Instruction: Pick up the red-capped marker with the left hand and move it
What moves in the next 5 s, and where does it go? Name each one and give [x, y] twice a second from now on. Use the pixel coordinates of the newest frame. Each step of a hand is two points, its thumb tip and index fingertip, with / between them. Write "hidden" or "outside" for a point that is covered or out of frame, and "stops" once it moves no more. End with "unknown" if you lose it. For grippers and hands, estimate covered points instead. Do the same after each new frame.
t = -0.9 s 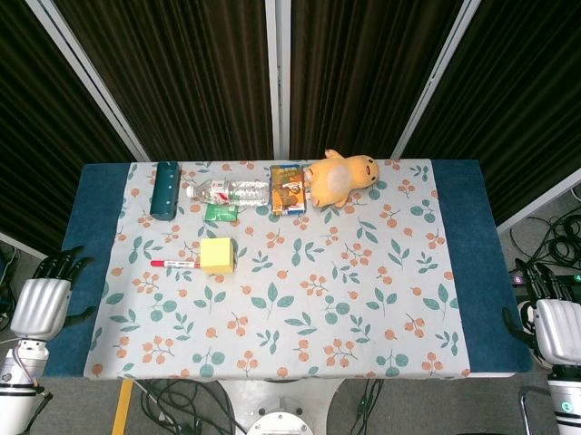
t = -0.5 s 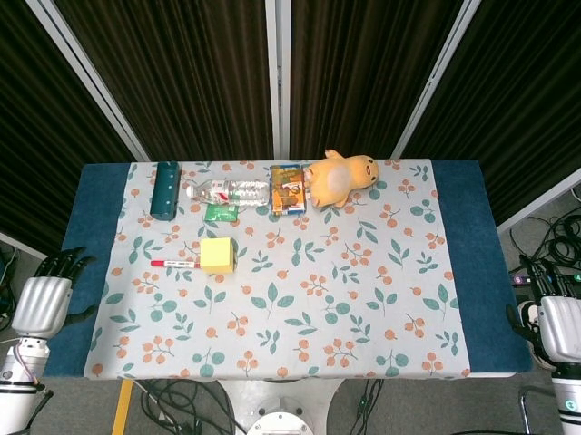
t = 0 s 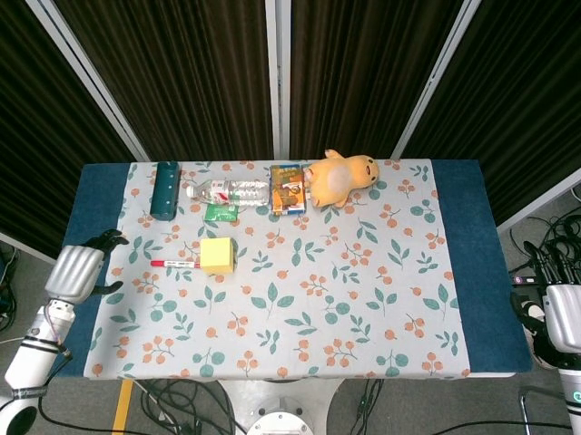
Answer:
left robot hand: [122, 283]/[128, 242] [152, 275]/[156, 243] [172, 269]/[173, 247] [174, 267]/[174, 251] [177, 270]/[177, 259] [179, 273]/[179, 263] [178, 271]/[179, 261] [178, 270]/[179, 260] [175, 269]/[177, 259] [172, 268]/[173, 258] [171, 263]/[173, 254]

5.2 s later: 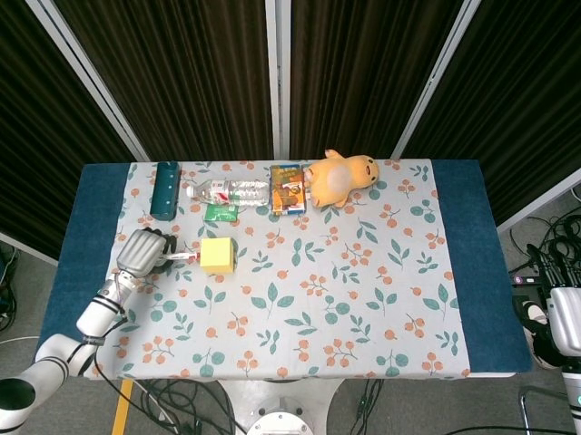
red-capped marker: [173, 256] [191, 258] [211, 257] [232, 251] [254, 248] [279, 249] [293, 250] [267, 251] [228, 261] [221, 264] [221, 264]
yellow cube: [217, 256] [231, 256] [251, 255] [273, 252] [295, 251] [320, 255] [337, 259] stops
left robot hand: [171, 261]/[172, 252] [190, 262]/[191, 253] [209, 260]/[211, 251] [230, 256]/[232, 247] [252, 252]/[255, 243] [277, 253]/[280, 244] [290, 254]/[294, 246] [265, 256]/[267, 246] [221, 263]/[225, 248] [173, 263]/[181, 236] [103, 265]/[104, 229]
right robot hand: [516, 296]/[528, 245] [518, 297]/[531, 245] [520, 298]/[535, 247] [521, 297]/[534, 247] [522, 297]/[536, 246] [526, 298]/[541, 248] [526, 298]/[542, 249] [523, 299]/[537, 249] [517, 298]/[529, 247] [514, 298]/[524, 247] [509, 299]/[517, 247]

